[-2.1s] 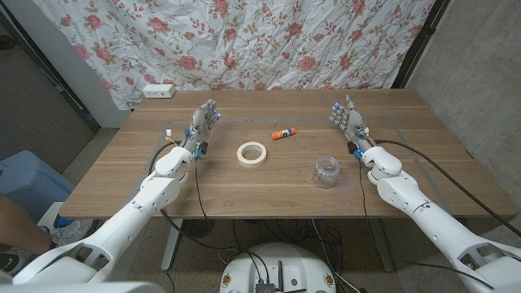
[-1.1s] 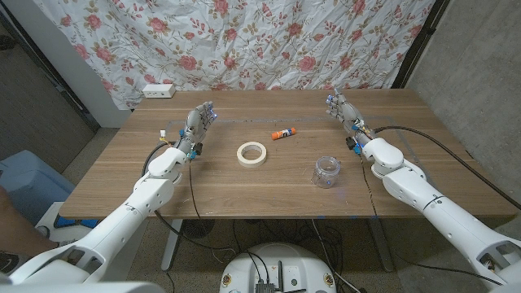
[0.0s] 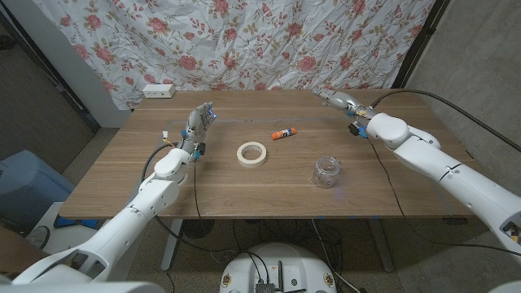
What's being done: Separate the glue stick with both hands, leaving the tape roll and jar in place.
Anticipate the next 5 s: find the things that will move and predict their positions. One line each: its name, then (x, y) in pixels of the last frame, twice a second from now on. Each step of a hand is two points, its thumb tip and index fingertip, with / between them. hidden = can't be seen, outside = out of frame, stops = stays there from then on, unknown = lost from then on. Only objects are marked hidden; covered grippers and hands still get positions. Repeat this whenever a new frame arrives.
left robot hand: (207, 104)/(212, 103) (206, 106)/(212, 104) (207, 107)/(212, 106) (207, 108)/(212, 107) (207, 110)/(212, 108) (208, 111)/(212, 110) (208, 113)/(213, 112) (209, 115)/(213, 113) (209, 117)/(214, 115) stops
right robot hand: (313, 92)/(318, 90) (303, 98)/(308, 90) (293, 103)/(297, 89) (289, 109)/(290, 91) (290, 115)/(287, 95) (289, 119)/(283, 99) (287, 123)/(277, 103) (285, 129)/(274, 109) (282, 133)/(271, 116) (282, 138)/(270, 120) (283, 140)/(272, 124)

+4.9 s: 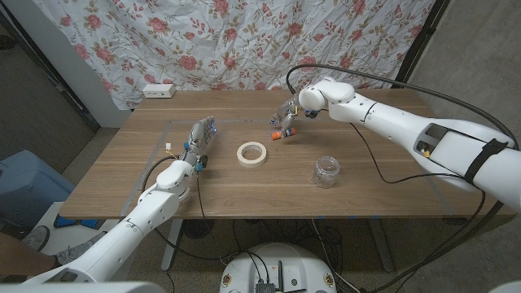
right robot hand: (282, 140)/(271, 123) (284, 142)/(274, 126) (286, 142)/(276, 127) (287, 142)/(277, 127) (288, 141)/(279, 128) (287, 139)/(280, 129) stops

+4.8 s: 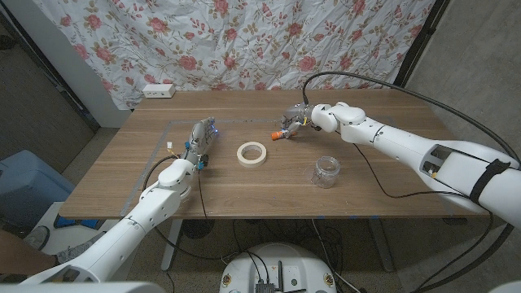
orange and white glue stick: (284, 133) (284, 129) (284, 124) (286, 120) (287, 116) (287, 114) (288, 112) (288, 111) (287, 110) stops
orange glue stick cap: (274, 136) (273, 130) (274, 124) (275, 120) (277, 115) (277, 113) (278, 112) (278, 110) (276, 109) stops
left robot hand: (208, 120)/(214, 118) (210, 117)/(216, 115) (214, 113)/(218, 111) (221, 111)/(221, 108) (228, 109)/(225, 105) (236, 108)/(230, 102) (244, 108)/(237, 100) (251, 108)/(245, 99) (258, 108)/(253, 99) (263, 108)/(259, 98) (267, 109)/(263, 99)
right robot hand: (287, 138)/(283, 129) (286, 133)/(283, 125) (286, 127)/(283, 120) (288, 123)/(286, 116) (290, 119)/(288, 112) (291, 117)/(289, 110) (292, 115)/(290, 108) (292, 113)/(289, 107) (291, 112)/(288, 106) (289, 113)/(287, 105) (287, 113)/(285, 105)

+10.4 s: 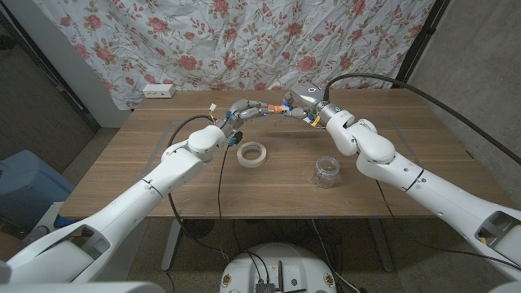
orange and white glue stick: (283, 110) (284, 110) (285, 110) (285, 110) (285, 110) (286, 109) (287, 109) (289, 108) (292, 109) (296, 111) (300, 114)
orange glue stick cap: (271, 107) (272, 107) (271, 107) (271, 107) (270, 107) (269, 107) (267, 107) (264, 107) (261, 107) (258, 107) (255, 108)
left robot hand: (274, 111)/(272, 106) (275, 111)/(272, 106) (275, 111)/(271, 105) (274, 110)/(271, 105) (273, 110)/(270, 105) (272, 111)/(268, 105) (270, 111)/(266, 105) (267, 111)/(263, 105) (264, 111)/(260, 105) (261, 112)/(257, 104) (257, 112)/(253, 104)
right robot hand: (286, 114)/(284, 106) (287, 114)/(285, 106) (287, 114)/(285, 106) (287, 114)/(286, 106) (287, 114)/(286, 106) (288, 113)/(287, 105) (289, 113)/(288, 104) (291, 112)/(291, 104) (295, 113)/(294, 105) (299, 114)/(298, 107) (303, 117)/(301, 110)

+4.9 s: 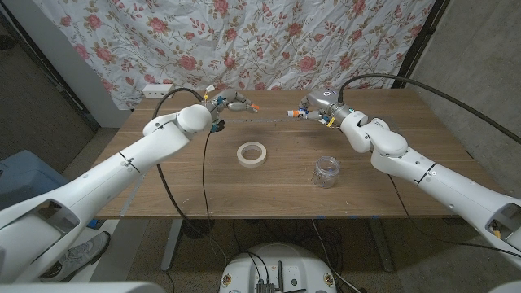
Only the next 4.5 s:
orange and white glue stick: (300, 114) (302, 117) (304, 121) (306, 125) (307, 128) (308, 130) (309, 132) (309, 134) (309, 136) (310, 138)
orange glue stick cap: (256, 107) (251, 109) (247, 113) (242, 118) (237, 122) (231, 127) (227, 132) (225, 137) (224, 139) (223, 143)
left robot hand: (258, 112)/(254, 104) (253, 114)/(249, 106) (248, 117)/(246, 110) (244, 123)/(241, 115) (240, 127)/(237, 119) (234, 132)/(231, 124) (230, 137)/(227, 129) (229, 141)/(225, 134) (228, 143)/(224, 136) (227, 147)/(223, 139)
right robot hand: (303, 116)/(301, 109) (306, 119)/(304, 113) (308, 123)/(307, 117) (310, 127)/(309, 121) (311, 130)/(309, 124) (312, 132)/(310, 126) (312, 133)/(310, 127) (312, 135)/(310, 129) (312, 137)/(311, 131) (314, 139)/(312, 133)

